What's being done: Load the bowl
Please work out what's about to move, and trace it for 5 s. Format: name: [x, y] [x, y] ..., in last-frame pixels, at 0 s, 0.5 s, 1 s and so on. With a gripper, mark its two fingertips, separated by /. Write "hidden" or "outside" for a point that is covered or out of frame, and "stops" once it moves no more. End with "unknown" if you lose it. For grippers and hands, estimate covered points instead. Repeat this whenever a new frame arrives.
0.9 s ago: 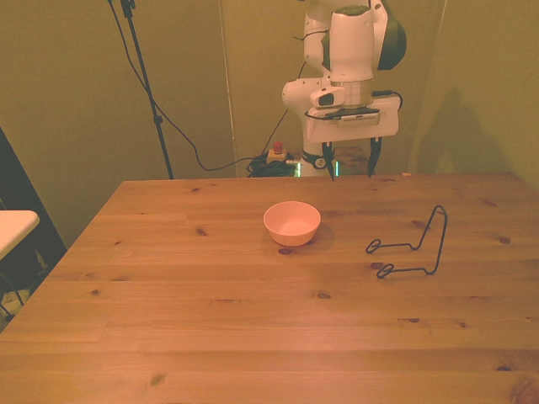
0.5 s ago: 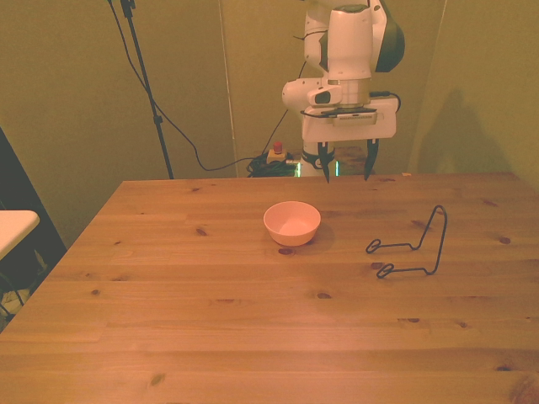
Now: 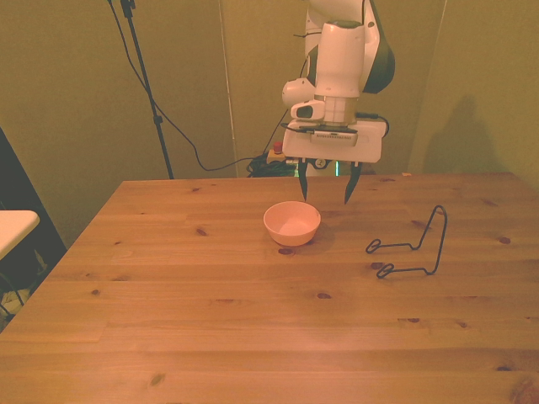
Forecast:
pink bowl: [292, 223] [292, 223] [292, 223] [292, 223] [292, 223] [293, 206] [356, 205] [391, 208] [402, 218] [409, 225] [414, 232]
robot gripper: [306, 201]/[345, 204] [299, 223]/[339, 228] [304, 227]/[331, 232] [311, 229]/[324, 232] [314, 225]/[321, 229] [315, 196]/[322, 205] [377, 190]/[385, 194] [411, 192]/[419, 193] [418, 199]/[427, 198] [421, 204]/[431, 202] [424, 210]/[433, 207]

